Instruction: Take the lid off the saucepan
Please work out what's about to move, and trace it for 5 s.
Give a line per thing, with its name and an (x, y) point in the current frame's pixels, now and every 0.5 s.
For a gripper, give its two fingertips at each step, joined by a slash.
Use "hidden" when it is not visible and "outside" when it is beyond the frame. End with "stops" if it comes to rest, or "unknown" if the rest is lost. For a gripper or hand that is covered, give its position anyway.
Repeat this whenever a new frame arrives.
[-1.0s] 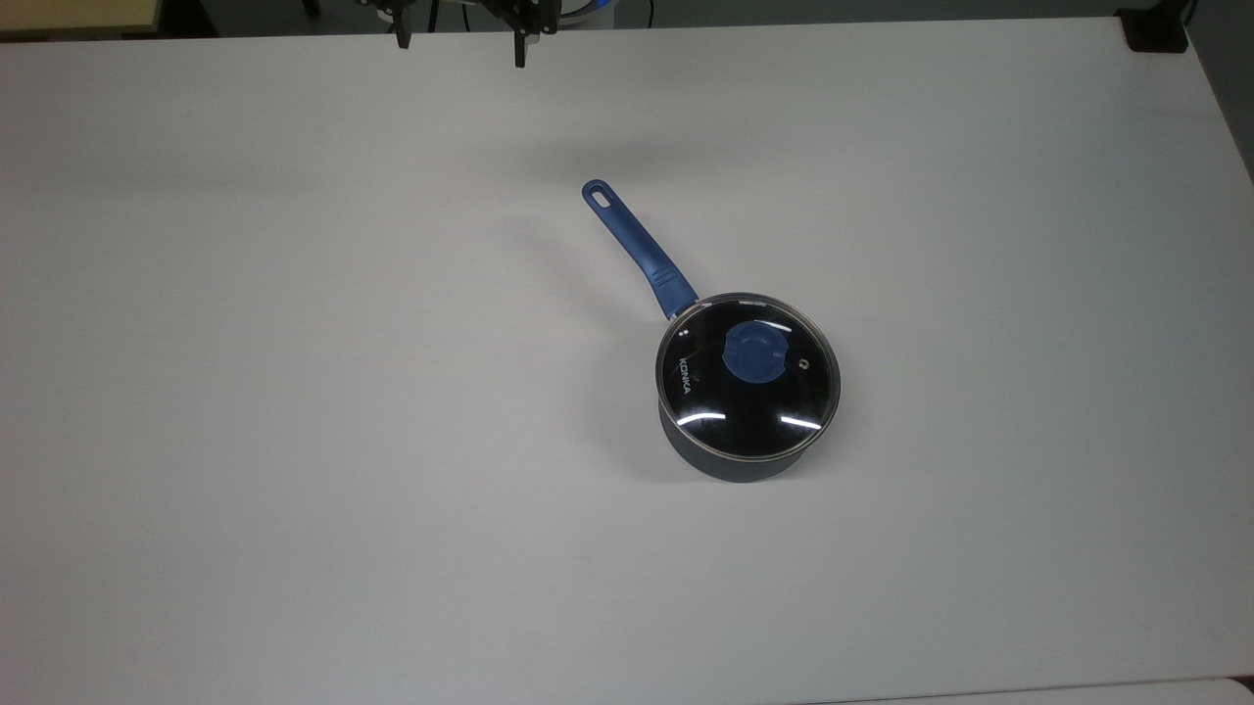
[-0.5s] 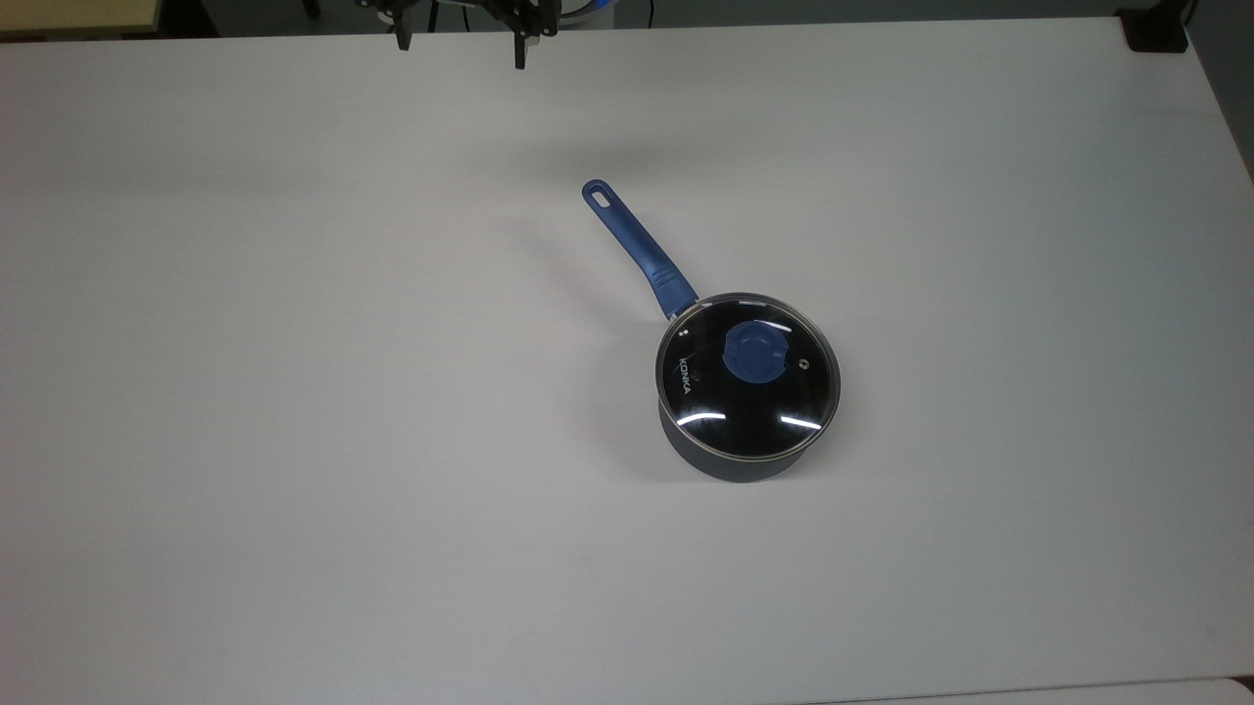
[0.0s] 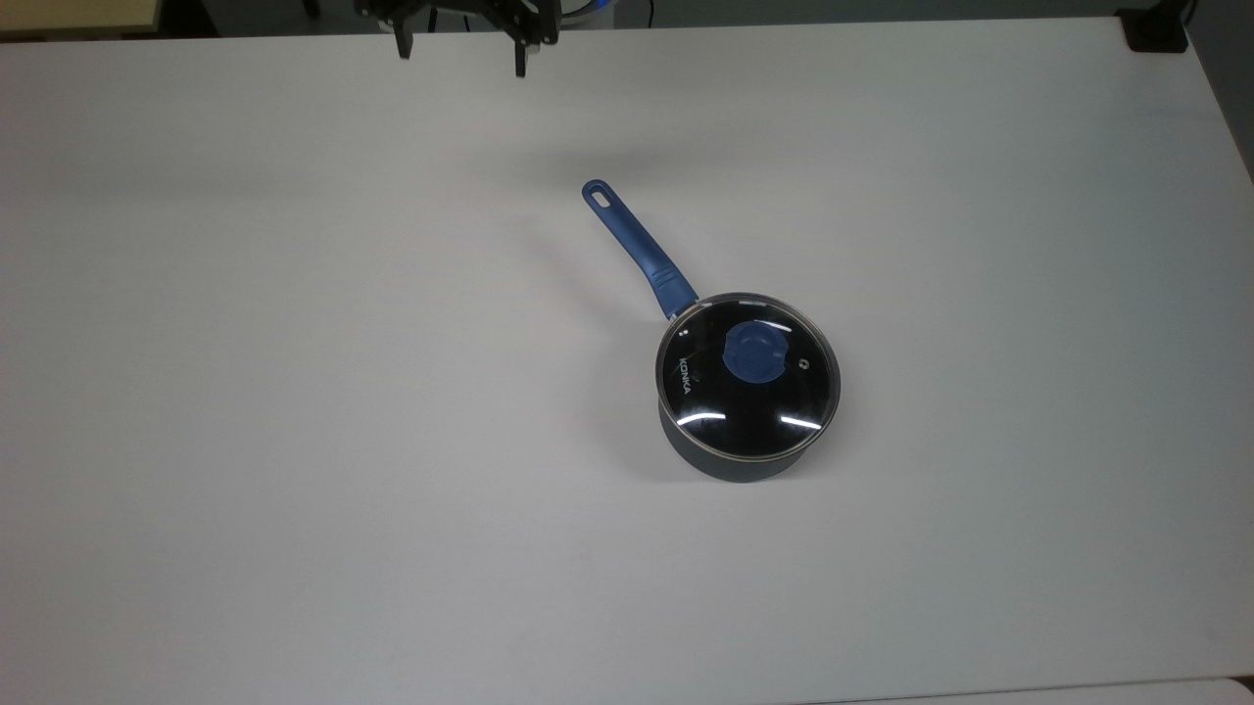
glass lid with blue knob: (749, 374) (749, 374) (749, 374) (749, 374) (749, 374) (749, 374) (751, 375) (728, 377) (573, 368) (455, 326) (482, 316)
gripper: (413, 55)/(518, 72) (495, 164)/(602, 164) (660, 243)/(763, 252) (714, 297)/(809, 324) (714, 321)/(806, 348) (722, 348)/(802, 372) (729, 355)/(789, 373) (712, 355)/(774, 375) (538, 344)/(601, 366) (416, 301)/(475, 313) (451, 296)/(505, 304)

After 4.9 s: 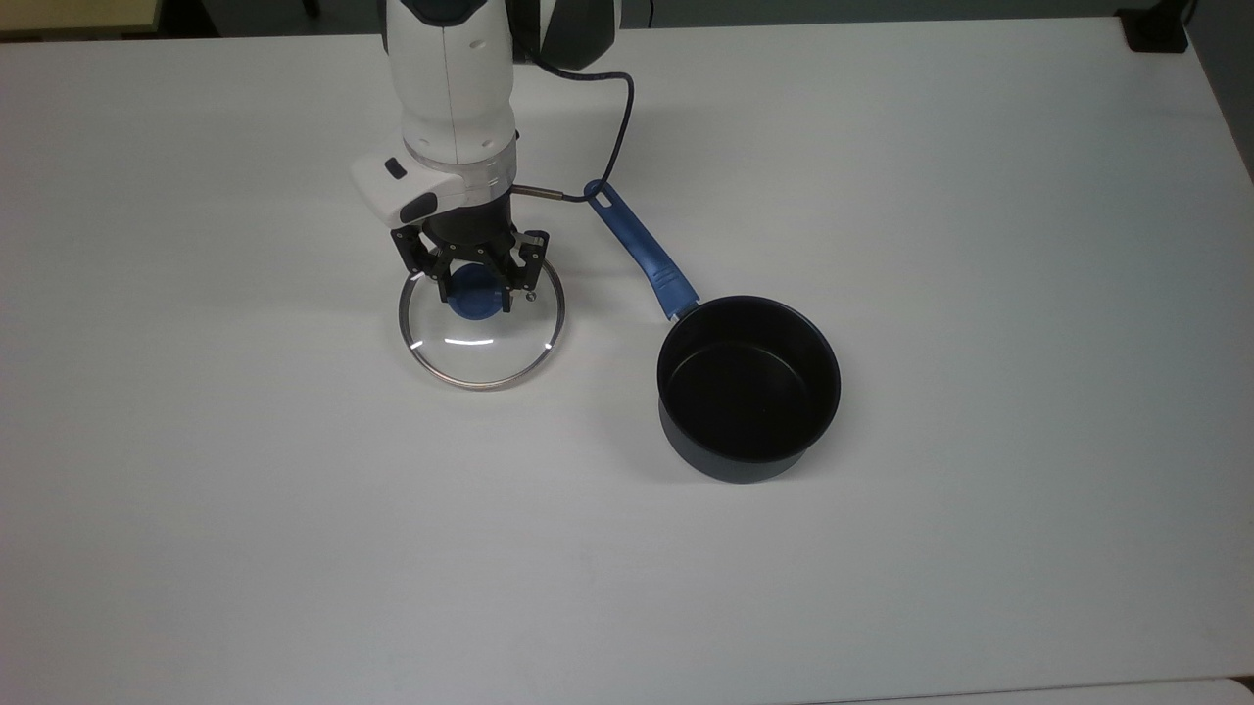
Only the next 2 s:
gripper: (451, 296)/(505, 305) (434, 286)/(519, 300) (401, 205)/(496, 226) (462, 111)/(564, 129) (471, 94)/(572, 111)

